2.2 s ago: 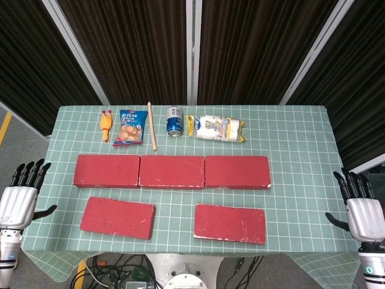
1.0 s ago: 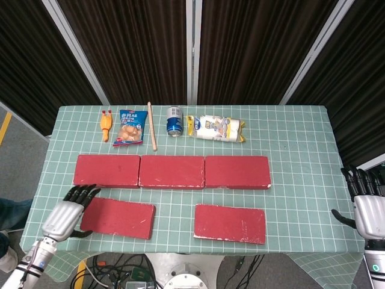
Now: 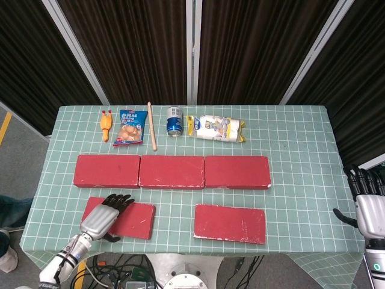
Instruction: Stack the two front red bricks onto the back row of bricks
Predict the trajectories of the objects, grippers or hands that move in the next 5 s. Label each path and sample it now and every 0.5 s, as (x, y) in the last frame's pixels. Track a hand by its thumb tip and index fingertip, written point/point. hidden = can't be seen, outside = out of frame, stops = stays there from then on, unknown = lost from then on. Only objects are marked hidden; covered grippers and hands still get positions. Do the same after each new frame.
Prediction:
red brick: (118, 218) (118, 217) (119, 217) (117, 217) (112, 206) (126, 176) (131, 169) stops
left robot hand: (120, 238)/(134, 200) (124, 237)/(138, 199) (125, 236)/(140, 199) (124, 236)/(138, 200) (120, 226)/(134, 187) (132, 195)/(144, 157) (138, 185)/(150, 150) (140, 185)/(152, 149) stops

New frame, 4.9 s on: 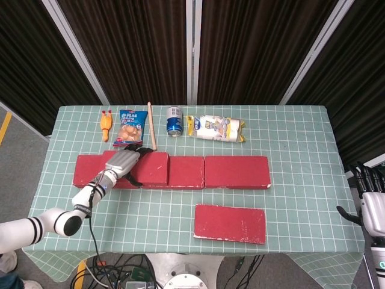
red brick: (230, 224) (230, 224) (230, 224) (230, 224) (230, 224) (230, 224) (230, 224) (230, 224) (228, 221) (228, 220) (230, 208)
left robot hand: (142, 184)/(153, 151) (143, 185)/(155, 150) (143, 185)/(156, 149) (142, 185)/(155, 147) (105, 179)/(111, 135) (62, 199)/(55, 155) (57, 207)/(49, 163) (52, 208)/(43, 164) stops
right robot hand: (337, 207)/(351, 166) (338, 207)/(351, 167) (337, 207)/(351, 166) (335, 207)/(348, 166) (314, 214)/(316, 172) (273, 241)/(259, 200) (247, 247)/(229, 209) (238, 243)/(223, 205) (235, 241)/(222, 203) (235, 238)/(223, 200) (236, 228)/(226, 190)

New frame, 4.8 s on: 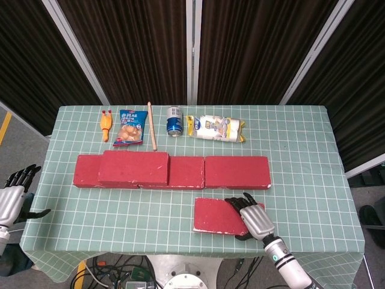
red brick: (229, 217) (231, 195) (218, 172) (212, 169) (208, 169) (206, 169) (205, 169) (203, 170) stops
right robot hand: (235, 237)/(225, 199) (238, 215)/(229, 176) (227, 190)/(211, 154) (220, 186)/(206, 151) (215, 185)/(202, 150) (214, 186)/(201, 151) (212, 186)/(200, 152) (211, 187)/(199, 152) (210, 186)/(198, 152) stops

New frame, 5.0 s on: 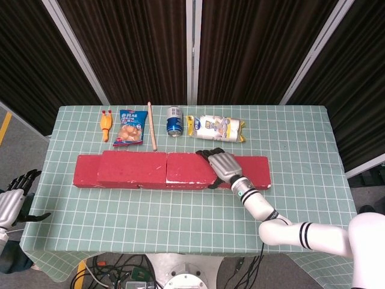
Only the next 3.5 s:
right robot hand: (208, 187)/(196, 152) (208, 187)/(195, 153) (208, 188)/(195, 152) (208, 187)/(193, 152) (207, 187)/(192, 151) (206, 186)/(190, 151) (206, 186)/(190, 151) (222, 182)/(206, 143)

